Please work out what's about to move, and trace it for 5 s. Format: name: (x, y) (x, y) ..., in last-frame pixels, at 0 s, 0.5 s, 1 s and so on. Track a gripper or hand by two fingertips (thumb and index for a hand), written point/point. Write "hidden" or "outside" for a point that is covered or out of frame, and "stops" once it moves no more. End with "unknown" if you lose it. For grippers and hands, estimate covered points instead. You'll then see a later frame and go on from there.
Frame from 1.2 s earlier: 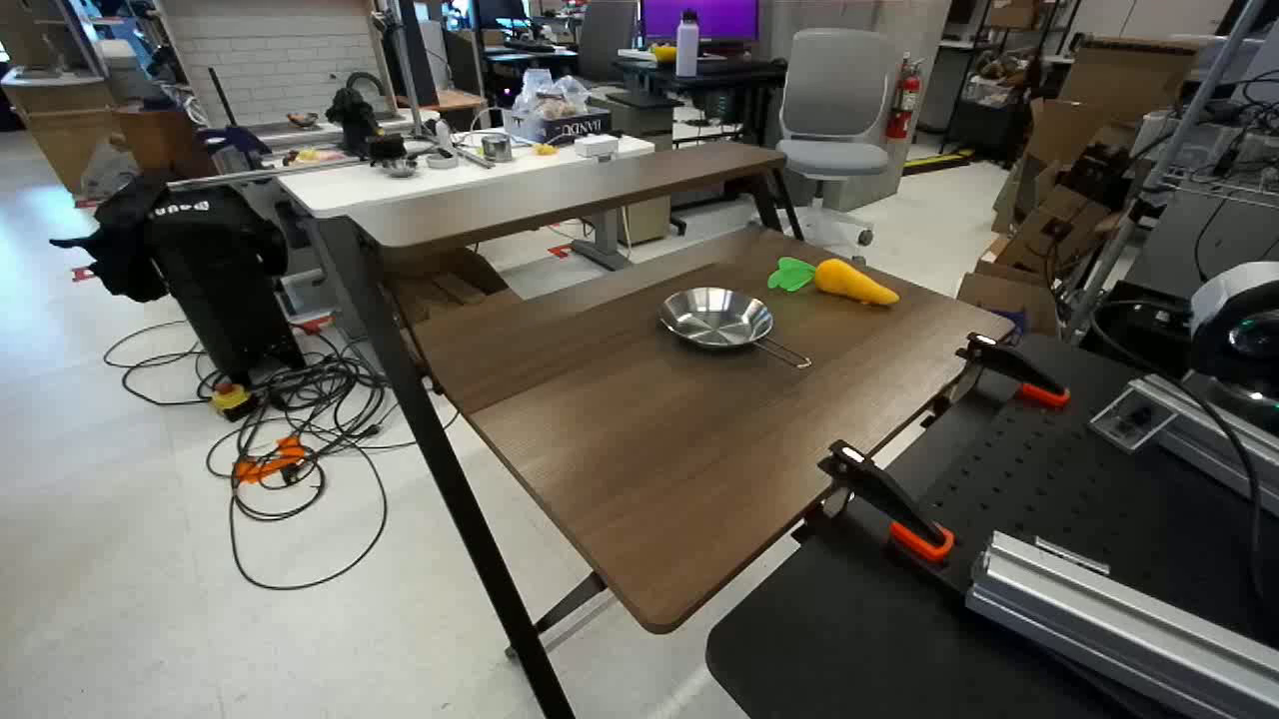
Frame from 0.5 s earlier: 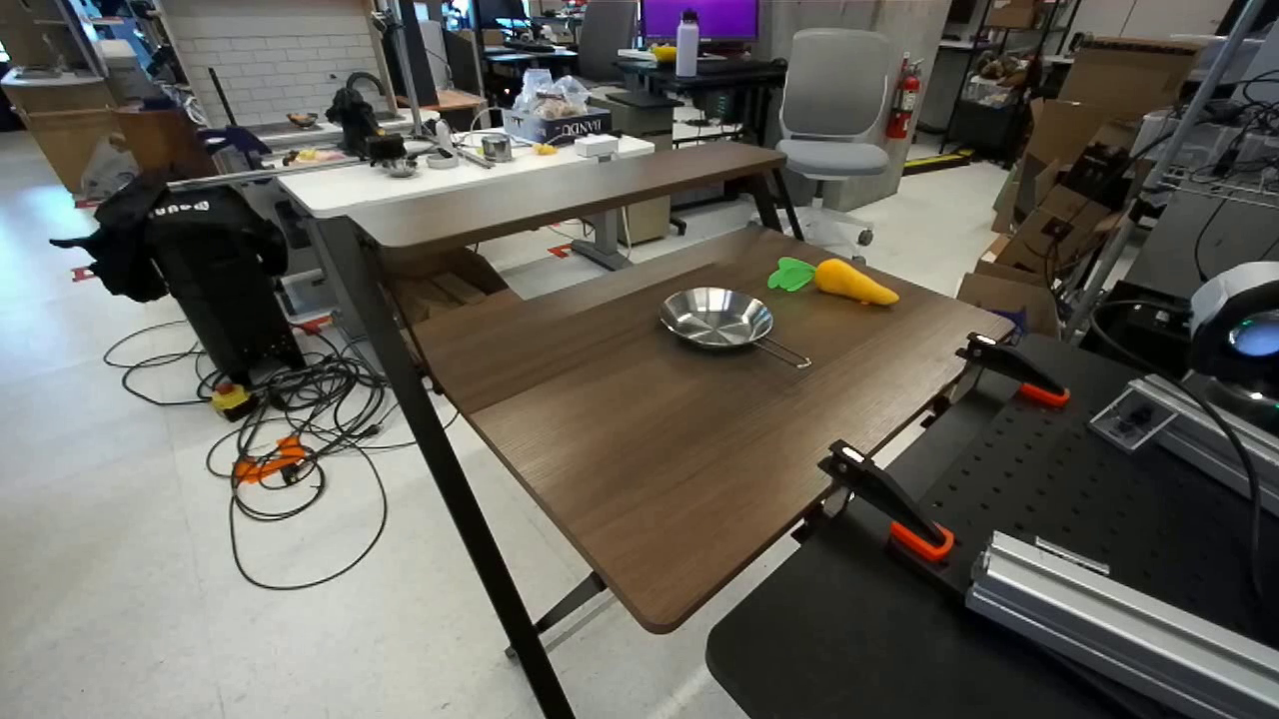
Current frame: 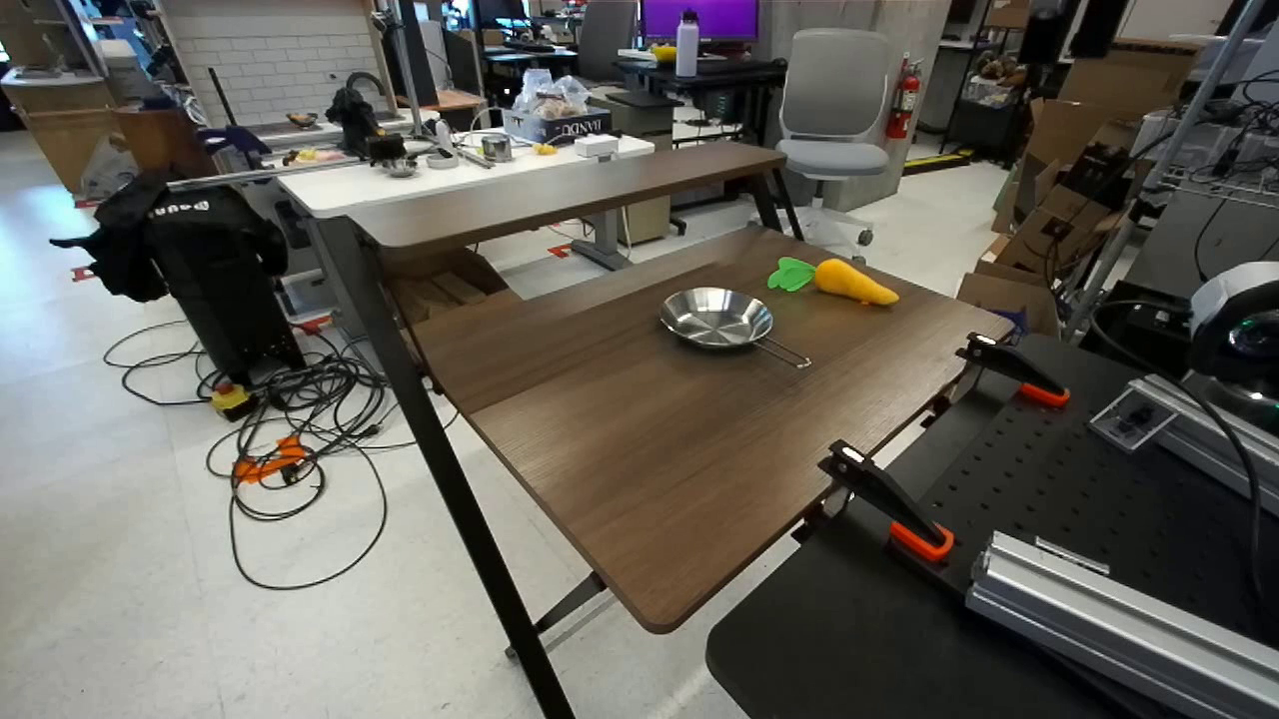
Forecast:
orange toy carrot with green leaves: (837, 282) (837, 282) (837, 282) (837, 282) (837, 282) (837, 282) (837, 282) (834, 283) (828, 265) (819, 238) (785, 206)
human hand: outside outside outside outside (1164, 129)/(1151, 154) (1145, 156)/(1134, 179) (1135, 173)/(1125, 195) (1152, 163)/(1140, 185) (1186, 126)/(1175, 149) (1226, 78)/(1216, 102) (1217, 74)/(1203, 98)
gripper: (1088, 54)/(1039, 62) (1043, 134)/(992, 147) (987, 173)/(940, 192) (946, 171)/(903, 195) (906, 186)/(870, 211) (874, 219)/(841, 246) (851, 251)/(821, 279) (839, 274)/(819, 294) (828, 275)/(822, 280) (818, 230)/(814, 234) (783, 202)/(779, 206)

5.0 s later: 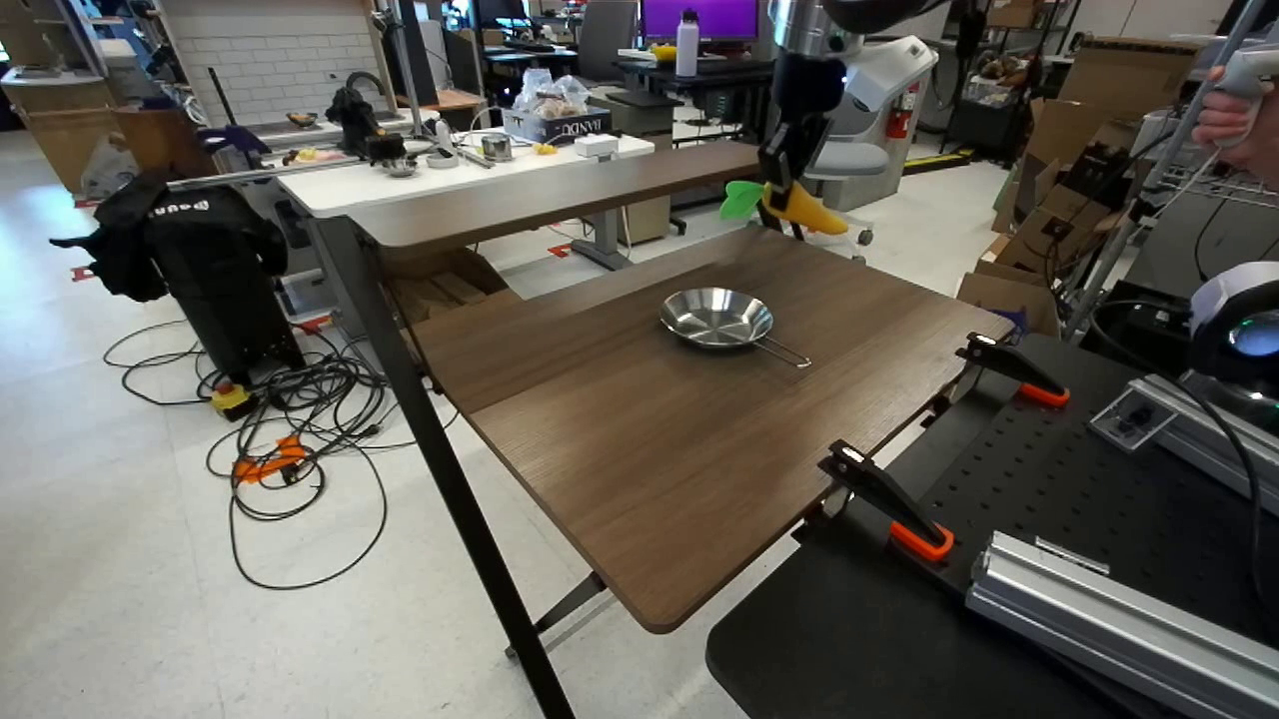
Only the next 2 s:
orange toy carrot with green leaves: (785, 206) (753, 221) (720, 236) (699, 308) (698, 311)
human hand: (1217, 74)/(1203, 98) (1194, 79)/(1188, 108) (1170, 83)/(1173, 118) (1174, 77)/(1181, 114) (1215, 41)/(1216, 80)
gripper: (783, 202)/(779, 206) (734, 214)/(729, 218) (711, 230)/(707, 235) (718, 224)/(698, 245) (722, 208)/(688, 241)

